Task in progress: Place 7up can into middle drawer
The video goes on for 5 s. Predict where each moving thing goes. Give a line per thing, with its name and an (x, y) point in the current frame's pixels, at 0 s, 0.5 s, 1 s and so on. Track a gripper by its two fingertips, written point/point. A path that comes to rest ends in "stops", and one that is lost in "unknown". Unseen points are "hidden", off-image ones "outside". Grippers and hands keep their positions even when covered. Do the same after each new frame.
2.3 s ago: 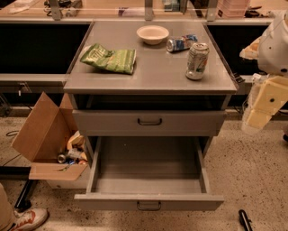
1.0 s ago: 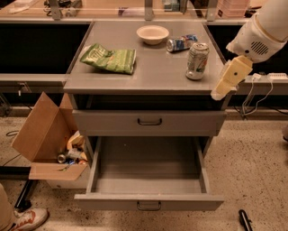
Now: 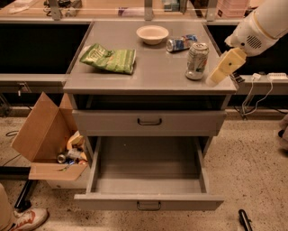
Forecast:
silver 7up can: (197, 61) (197, 61) (197, 61) (197, 61) (197, 61) (196, 61) (198, 60) (199, 72) (195, 81) (198, 103) (196, 125)
robot gripper with yellow fingers: (211, 83)/(215, 69) (204, 75)/(209, 60) (198, 70)/(203, 55) (195, 69)/(201, 54) (193, 66)/(198, 54) (191, 63)/(195, 54) (192, 62)/(197, 53) (194, 74)/(197, 63) (192, 83)/(193, 72) (196, 108)/(195, 92) (195, 131)/(193, 113)

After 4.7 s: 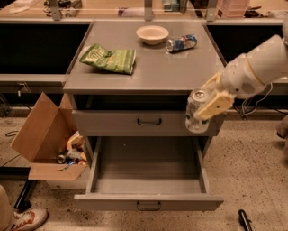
silver 7up can: (198, 111) (195, 132) (194, 139) (182, 146) (170, 153) (163, 156) (163, 157) (163, 164) (162, 169) (162, 171) (162, 171)
robot gripper with yellow fingers: (197, 116)/(196, 99) (193, 138)/(192, 121) (193, 145)/(191, 128) (179, 152)/(179, 136) (166, 157)/(168, 143) (159, 160)/(162, 147) (159, 161)/(162, 148) (158, 168)/(161, 156) (158, 173)/(161, 162) (158, 176)/(161, 165) (158, 176)/(161, 165)

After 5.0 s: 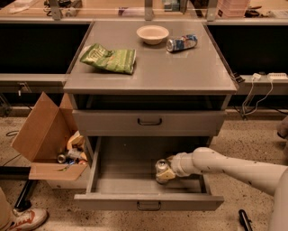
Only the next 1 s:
robot gripper with yellow fingers: (158, 176)/(161, 165) (158, 177)/(162, 162) (158, 179)/(166, 155)

